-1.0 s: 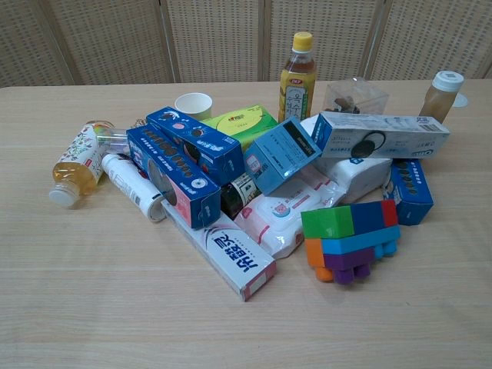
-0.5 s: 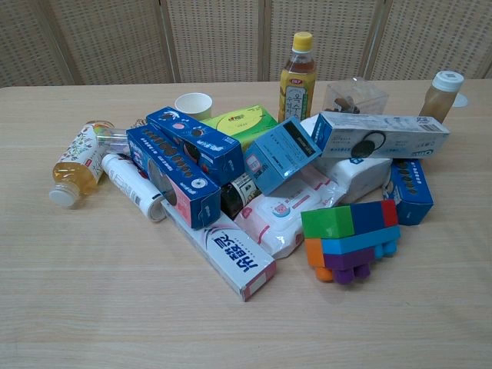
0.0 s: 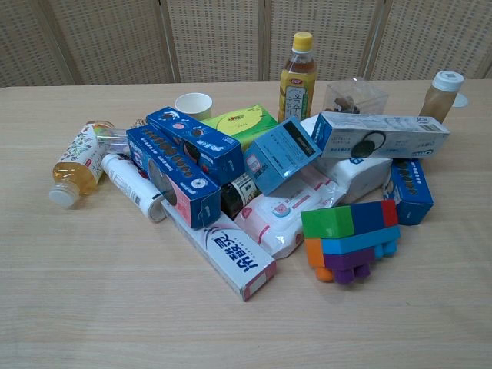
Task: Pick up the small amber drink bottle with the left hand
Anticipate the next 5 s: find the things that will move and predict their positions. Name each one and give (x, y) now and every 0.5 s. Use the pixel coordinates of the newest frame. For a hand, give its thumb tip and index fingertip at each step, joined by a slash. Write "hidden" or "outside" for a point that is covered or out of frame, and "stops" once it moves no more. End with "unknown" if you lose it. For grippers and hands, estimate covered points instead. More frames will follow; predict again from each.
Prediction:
small amber drink bottle with floral label: (83, 161) (83, 161) (83, 161) (83, 161) (86, 158) (82, 161) (82, 161) (83, 161) (81, 165) (73, 177) (76, 177)
small clear plastic container: (115, 141) (115, 141) (115, 141) (115, 141) (131, 133) (131, 132) (119, 126) (110, 131) (106, 134) (108, 137) (109, 140)
left robot hand: outside (0, 160)/(25, 98) (32, 181)/(71, 122) (48, 191)/(87, 138) (81, 188)/(121, 135) (71, 184)/(108, 125) (47, 191)/(85, 136) (66, 191)/(102, 139) (73, 195)/(104, 154) (66, 206)/(96, 170) (71, 203)/(107, 156)

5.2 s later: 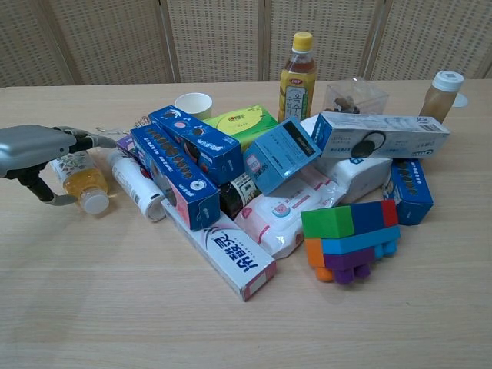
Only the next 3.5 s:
small amber drink bottle with floral label: (78, 174) (77, 175) (76, 177) (66, 189) (60, 193) (58, 190) (46, 132) (11, 5)
left robot hand: (76, 198)/(115, 145) (62, 201)/(104, 149) (68, 206)/(111, 154) (47, 222)/(97, 168) (47, 218)/(90, 166) (67, 209)/(91, 173) (68, 183)/(87, 143) outside

